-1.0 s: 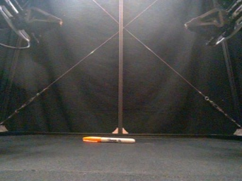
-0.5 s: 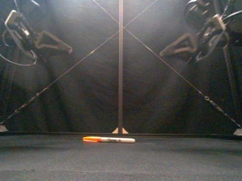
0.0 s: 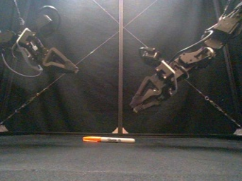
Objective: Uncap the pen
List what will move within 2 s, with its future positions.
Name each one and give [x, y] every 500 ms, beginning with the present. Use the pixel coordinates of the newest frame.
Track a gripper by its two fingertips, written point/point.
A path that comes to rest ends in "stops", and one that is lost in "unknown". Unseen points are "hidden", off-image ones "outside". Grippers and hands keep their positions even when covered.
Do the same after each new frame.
marker pen with orange cap: [109, 140] [109, 140] [110, 135] [116, 116] [117, 110]
robot's left gripper: [71, 65]/[70, 63] [71, 65]/[70, 64] [72, 67]/[71, 65] [88, 82]/[85, 74] [94, 99]/[92, 95]
robot's right gripper: [136, 94]/[139, 101] [122, 124]/[126, 127] [125, 129]/[126, 129] [132, 104]/[132, 106] [134, 100]/[134, 102]

